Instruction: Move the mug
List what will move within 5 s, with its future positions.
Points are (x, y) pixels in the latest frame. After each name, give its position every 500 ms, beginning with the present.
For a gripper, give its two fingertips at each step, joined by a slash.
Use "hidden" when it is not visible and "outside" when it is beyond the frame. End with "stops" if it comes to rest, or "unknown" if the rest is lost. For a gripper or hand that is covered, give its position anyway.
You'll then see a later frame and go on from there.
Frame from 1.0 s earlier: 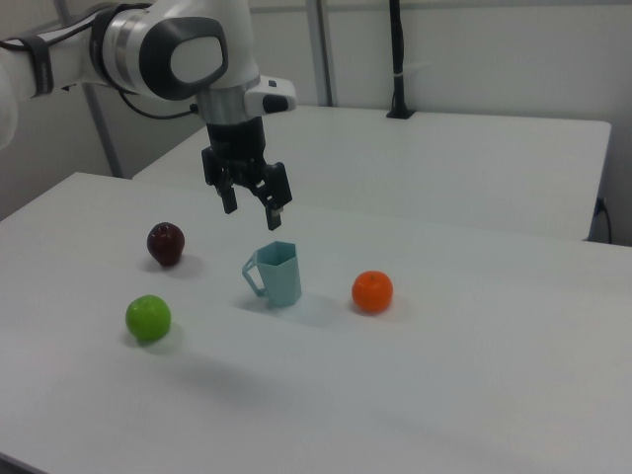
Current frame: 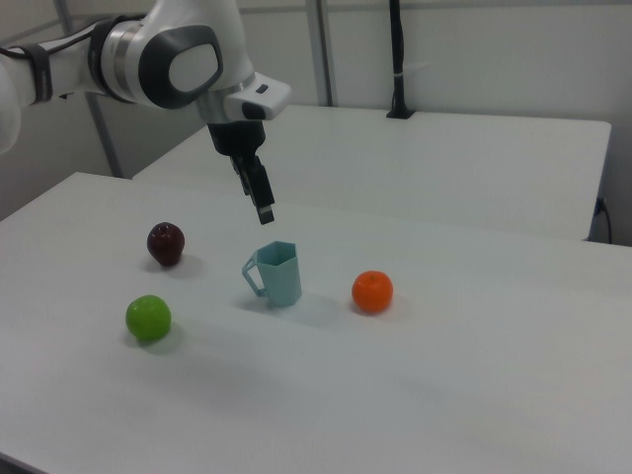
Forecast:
light blue hexagonal mug: (275, 275) (275, 275) (275, 275) (275, 275) (277, 274) (281, 272) (281, 277) (280, 282) (279, 287) (268, 309) (258, 332)
gripper: (269, 222)/(254, 195) (247, 241)/(240, 214) (247, 268)/(245, 243) (257, 283)/(254, 261) (261, 282)/(259, 270) (263, 280)/(262, 274) (265, 276)/(264, 270) (270, 269)/(266, 263) (261, 299)/(256, 293) (248, 336)/(240, 330) (240, 351)/(231, 347)

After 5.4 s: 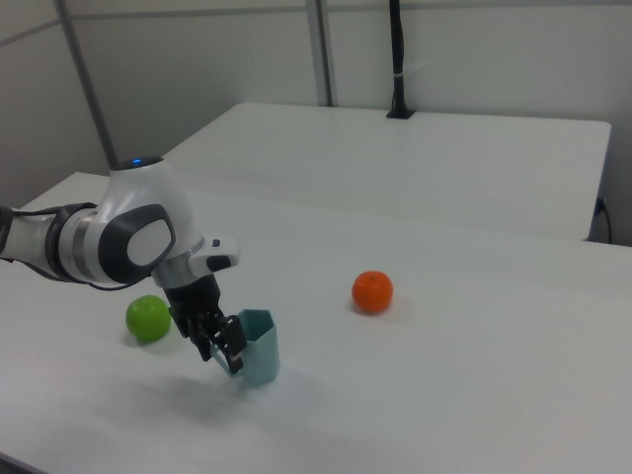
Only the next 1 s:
gripper: (239, 369)/(214, 359) (240, 369)/(205, 356) (237, 290)/(202, 273)

